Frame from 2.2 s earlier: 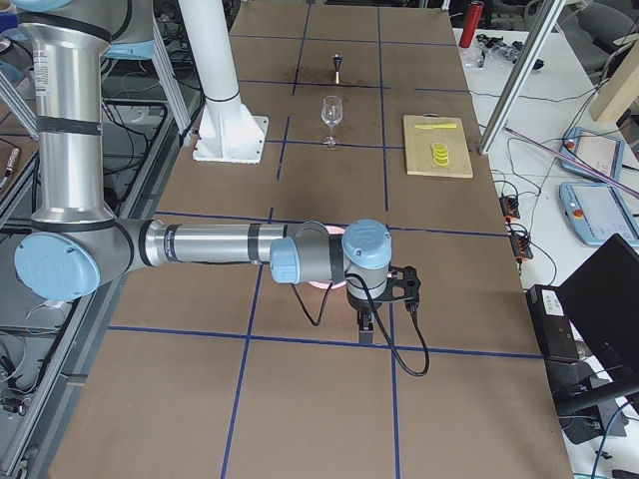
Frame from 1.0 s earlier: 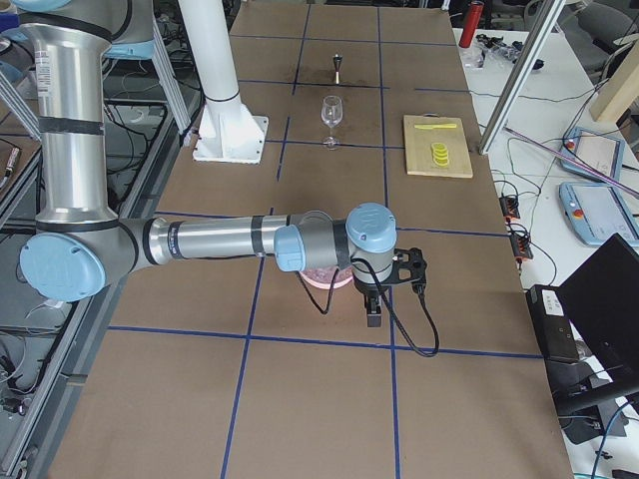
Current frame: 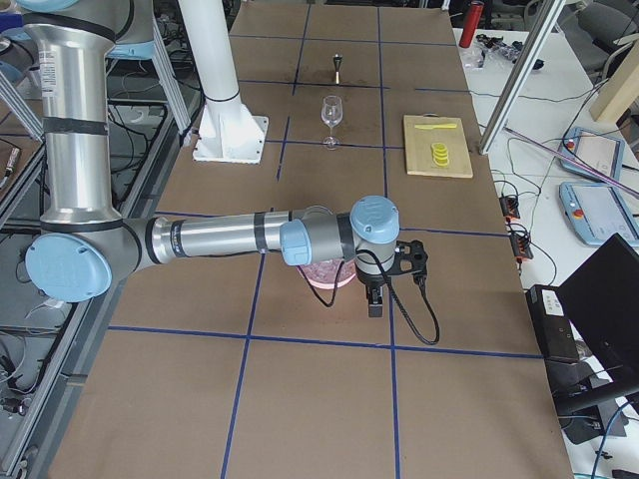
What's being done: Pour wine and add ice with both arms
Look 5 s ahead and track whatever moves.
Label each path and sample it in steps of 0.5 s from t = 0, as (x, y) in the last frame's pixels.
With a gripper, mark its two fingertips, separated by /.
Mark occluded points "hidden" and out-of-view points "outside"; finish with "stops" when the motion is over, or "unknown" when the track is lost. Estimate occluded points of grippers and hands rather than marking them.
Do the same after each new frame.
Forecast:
robot's left gripper: outside (336, 10)/(335, 17) (326, 26)/(326, 33) (314, 42)/(315, 49) (317, 53)/(318, 63) (322, 60)/(322, 71) (325, 68)/(325, 78) (332, 63)/(333, 74) (336, 66)/(337, 76) stops
robot's right gripper: (371, 276)/(374, 310) (373, 266)/(375, 300) (374, 263)/(375, 297) (372, 256)/(374, 290) (373, 250)/(371, 283) (373, 246)/(370, 279) stops

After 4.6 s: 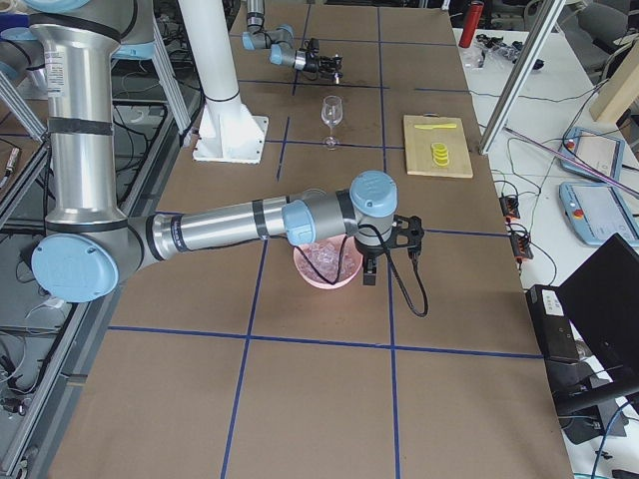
robot's left gripper: (337, 68)/(339, 77) (339, 70)/(339, 75) (340, 69)/(340, 72) (343, 63)/(343, 65) (351, 61)/(351, 63) (357, 64)/(357, 67) (354, 71)/(354, 75) (350, 75)/(349, 78) (342, 82)/(340, 86) stops
robot's right gripper: (371, 245)/(369, 278) (371, 245)/(369, 278) (371, 245)/(369, 278) (371, 244)/(370, 277) (371, 243)/(370, 276) (371, 243)/(370, 276) (371, 242)/(370, 275) (371, 234)/(368, 266) (366, 211)/(361, 241) (366, 201)/(360, 229) (365, 198)/(360, 226)

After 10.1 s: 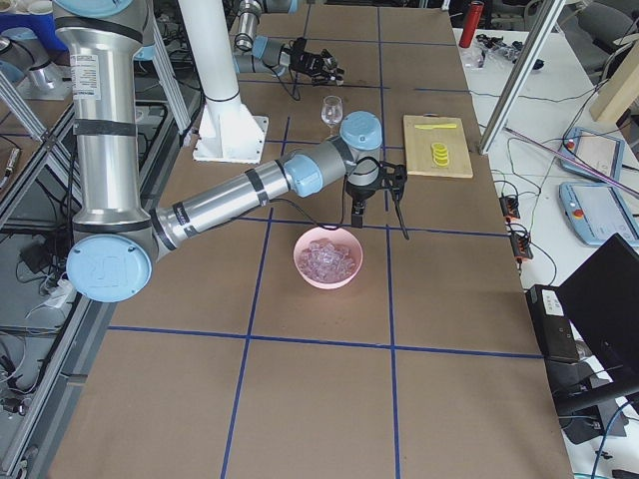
steel jigger: (335, 74) (340, 67) (344, 60) (347, 53) (347, 46) stops
robot's left gripper: (341, 75)/(339, 80) (346, 74)/(344, 79) (350, 68)/(348, 73) (352, 54)/(350, 57) stops
robot's right gripper: (363, 197)/(358, 225) (363, 196)/(359, 224) (361, 198)/(358, 226) (346, 216)/(343, 242) (334, 232)/(331, 257) (332, 240)/(327, 265) (328, 241)/(324, 265) (328, 246)/(324, 265) (328, 250)/(325, 263) (329, 251)/(327, 260) (330, 250)/(329, 257)

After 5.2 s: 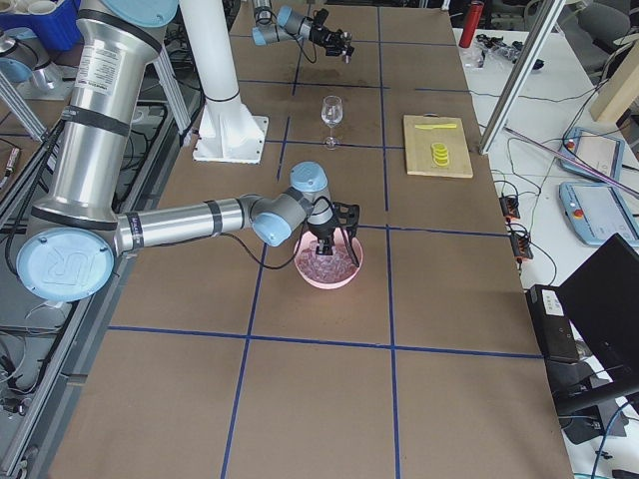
steel jigger: (346, 48) (346, 51) (344, 54) (339, 57) (334, 59) (333, 64) (332, 67) (332, 69) (332, 70) (332, 70) hidden
clear ice cube: (324, 253) (326, 247) (327, 241) (327, 233) (327, 225) (329, 211) (332, 200) (336, 192) (340, 180) (345, 164) (345, 148)
robot's left gripper: (350, 52)/(348, 56) (350, 57)/(348, 60) (348, 57)/(347, 59) (343, 59)/(343, 61) (337, 63)/(336, 65) (335, 67)/(334, 69) (335, 70)/(334, 72) (335, 69)/(334, 73) (335, 68)/(333, 74) (332, 68)/(328, 78) (328, 65)/(322, 75)
robot's right gripper: (331, 247)/(329, 254) (332, 239)/(331, 247) (334, 235)/(333, 242) (334, 231)/(333, 238) (334, 218)/(333, 226) (338, 200)/(337, 207) (342, 188)/(342, 196) (345, 182)/(344, 190) (349, 167)/(349, 175) (355, 147)/(354, 155) (357, 135)/(357, 143)

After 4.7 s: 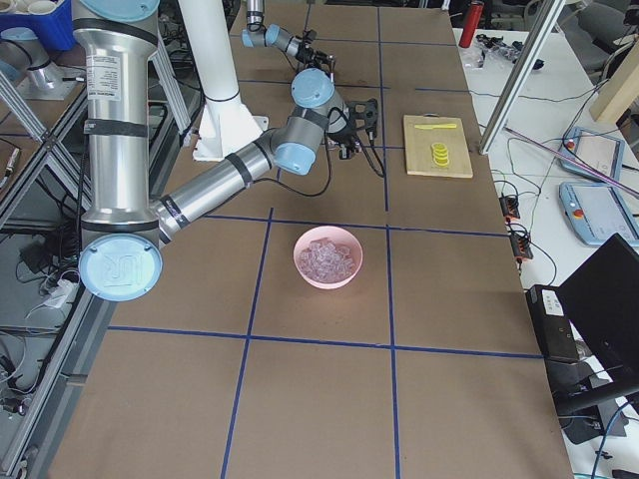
clear ice cube: (346, 158) (344, 142) (341, 126) (336, 112) (330, 101) (330, 101) (329, 102) (330, 109) (332, 117) hidden hidden
robot's left gripper: (331, 68)/(326, 77) (325, 64)/(318, 73) (314, 59)/(306, 67) (298, 52)/(290, 59) (294, 46)/(286, 52) (302, 37)/(293, 44) (320, 24)/(311, 32) (337, 8)/(327, 18) outside/(348, 3) outside outside
robot's right gripper: (356, 142)/(356, 151) (357, 130)/(357, 139) (351, 111)/(350, 119) (344, 93)/(344, 100) (336, 88)/(335, 95) (331, 90)/(331, 97) (331, 92)/(330, 98) (332, 87)/(331, 95) (335, 75)/(332, 99) (344, 73)/(340, 98) (369, 104)/(368, 128)

